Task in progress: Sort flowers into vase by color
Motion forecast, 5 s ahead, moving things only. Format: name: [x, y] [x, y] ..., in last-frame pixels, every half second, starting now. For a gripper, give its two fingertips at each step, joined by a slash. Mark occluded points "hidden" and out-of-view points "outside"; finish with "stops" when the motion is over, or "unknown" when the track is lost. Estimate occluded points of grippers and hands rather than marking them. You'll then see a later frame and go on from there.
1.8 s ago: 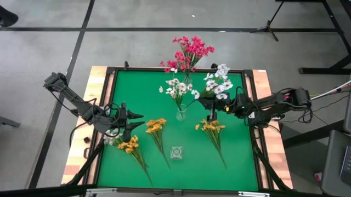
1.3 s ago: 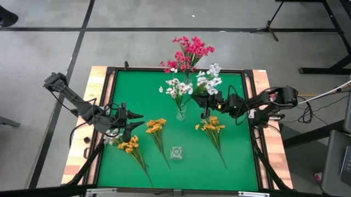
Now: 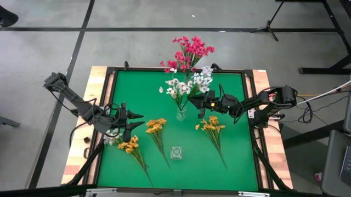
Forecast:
white flower bunch: [198, 86] [195, 90] [193, 94] [190, 96] stops
yellow flower bunch: [134, 153] [134, 153] [134, 153] [134, 153] [134, 153] [134, 153] [135, 152] [139, 147] [144, 143] [148, 139] [148, 139]
robot's left gripper: [144, 117]/[145, 122] [144, 117]/[145, 122] [144, 116]/[144, 122] [144, 121]/[144, 127] [139, 142]/[138, 147] [134, 160]/[132, 165] [135, 162]/[134, 167] [153, 137]/[153, 142] [142, 142]/[141, 147] [134, 143]/[134, 148] [133, 143]/[133, 148]
robot's right gripper: [187, 98]/[188, 96] [186, 101]/[187, 96] [188, 102]/[190, 97] [195, 107]/[197, 102] [199, 109]/[200, 104] stops

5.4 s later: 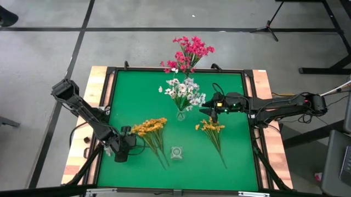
white flower bunch: [119, 146] [119, 147] [119, 148] [122, 143] [128, 128] [136, 115] [151, 112] [165, 110] [171, 110] [173, 110] [174, 110]
yellow flower bunch: [148, 140] [148, 140] [149, 141] [150, 141] [152, 142] stops
robot's left gripper: [133, 144]/[132, 149] [132, 146]/[131, 151] [131, 148]/[131, 149] [138, 146]/[138, 147] [144, 128]/[144, 129] [151, 117]/[151, 117] [165, 116]/[165, 116] [171, 128]/[171, 127] [176, 125]/[175, 125] [176, 126]/[176, 126] [176, 128]/[176, 128]
robot's right gripper: [199, 110]/[201, 105] [199, 110]/[201, 106] [199, 111]/[200, 106] [199, 112]/[200, 107] [198, 115]/[198, 110] [200, 122]/[200, 115] [192, 124]/[191, 118] [188, 123]/[187, 118] [181, 134]/[179, 129] [177, 136]/[176, 130] [175, 137]/[175, 130]

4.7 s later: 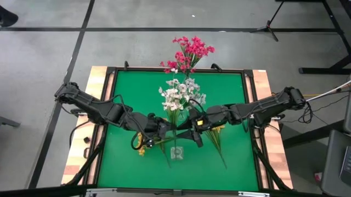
robot's left gripper: [176, 128]/[176, 127] [176, 128]/[176, 128] [178, 128]/[177, 128] [178, 129]/[177, 129] [177, 132]/[177, 132] [178, 132]/[176, 132] [171, 135]/[169, 138] [161, 129]/[161, 133] [152, 121]/[154, 126] [148, 124]/[150, 131] [145, 120]/[148, 126]
robot's right gripper: [176, 136]/[176, 130] [174, 137]/[174, 131] [174, 137]/[173, 130] [174, 135]/[173, 133] [174, 135]/[174, 135] [174, 135]/[174, 135] [173, 129]/[173, 129] [172, 125]/[172, 124] [172, 121]/[172, 121] [175, 118]/[175, 118] [175, 112]/[175, 112]

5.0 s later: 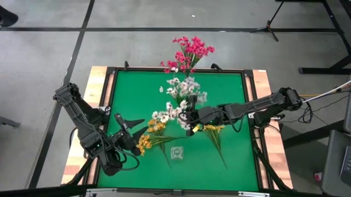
white flower bunch: [172, 114] [171, 110] [170, 107] [171, 105] [172, 104] [173, 103] [174, 103] stops
robot's left gripper: [145, 120]/[148, 126] [143, 118]/[147, 125] [143, 118]/[146, 124] [143, 118]/[146, 124] [142, 118]/[146, 124] [142, 117]/[146, 124] [142, 117]/[146, 124] [142, 117]/[146, 123] [142, 117]/[146, 124] [142, 131]/[144, 138] [138, 145]/[138, 153]
robot's right gripper: [175, 112]/[175, 112] [176, 109]/[176, 109] [176, 111]/[176, 110] [177, 109]/[177, 109] [178, 108]/[178, 107] [178, 110]/[179, 109] [177, 114]/[178, 110] [181, 117]/[182, 110] [190, 118]/[191, 111] [209, 122]/[211, 115] [214, 140]/[219, 135]

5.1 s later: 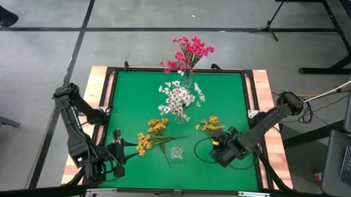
yellow flower bunch: [213, 135] [213, 135] [213, 135] [213, 135] [211, 135] [205, 135] [198, 131] [203, 145] [177, 156] [180, 150] [184, 142]
robot's left gripper: [137, 145]/[138, 153] [138, 143]/[139, 151] [139, 141]/[140, 148] [139, 141]/[140, 148] [139, 141]/[140, 148] [139, 141]/[140, 148] [140, 139]/[141, 146] [140, 139]/[142, 146] [142, 165]/[139, 173] [138, 155]/[136, 163] [141, 151]/[138, 159]
robot's right gripper: [214, 144]/[218, 139] [219, 152]/[223, 147] [217, 148]/[223, 142] [216, 147]/[222, 141] [215, 145]/[218, 143] [212, 139]/[212, 139] [205, 141]/[206, 140] [199, 148]/[199, 148] [170, 157]/[170, 157] [180, 147]/[180, 146] [179, 146]/[179, 146]

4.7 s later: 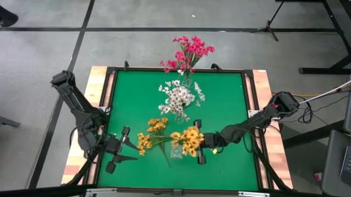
yellow flower bunch: [154, 142] [154, 142] [154, 142] [154, 142] [154, 142] [154, 142] [154, 142] [154, 142] [154, 142] [154, 140] [155, 129]
yellow flower bunch: [187, 142] [182, 141] [177, 140] [172, 139] [174, 141] stops
robot's right gripper: [180, 143]/[180, 143] [178, 148]/[177, 148] [175, 148]/[175, 147] [174, 146]/[174, 145] [175, 150]/[174, 146] [176, 153]/[175, 145] [183, 152]/[182, 144] [189, 142]/[190, 135] [183, 140]/[184, 132] [186, 134]/[186, 134] [186, 132]/[186, 132]

